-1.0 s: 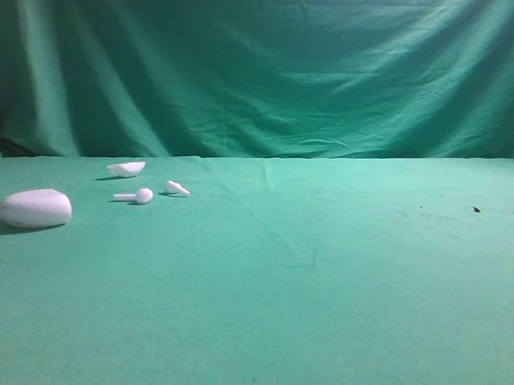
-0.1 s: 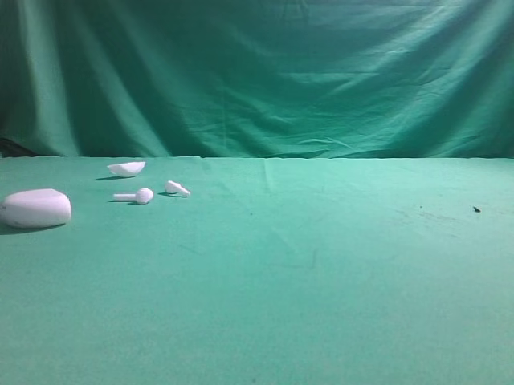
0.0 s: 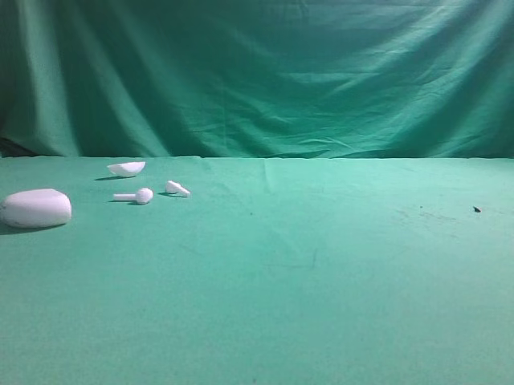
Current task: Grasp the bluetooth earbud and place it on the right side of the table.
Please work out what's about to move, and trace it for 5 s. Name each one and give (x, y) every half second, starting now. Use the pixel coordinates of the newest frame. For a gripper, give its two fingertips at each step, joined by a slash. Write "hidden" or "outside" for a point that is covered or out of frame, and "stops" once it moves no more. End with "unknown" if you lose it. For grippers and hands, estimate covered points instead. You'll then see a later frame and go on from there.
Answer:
white bluetooth earbud: (177, 188) (177, 188) (177, 188) (177, 188) (177, 188) (177, 188) (177, 188) (177, 188) (170, 191) (186, 146) (213, 78)
black robot gripper: outside outside outside outside (210, 111)/(222, 111) (170, 150)/(209, 144) (165, 185)/(207, 178) (163, 197)/(205, 188) (162, 197)/(181, 193) (181, 149)/(192, 147) (211, 79)/(222, 78)

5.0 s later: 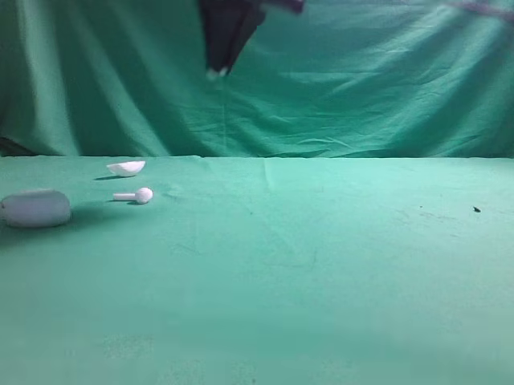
white bluetooth earbud: (215, 73) hidden hidden hidden (503, 201) stops
black robot gripper: (213, 73)/(224, 72) outside (508, 172)/(512, 173) (497, 112)/(502, 113) (485, 53)/(492, 54) outside outside outside outside outside outside

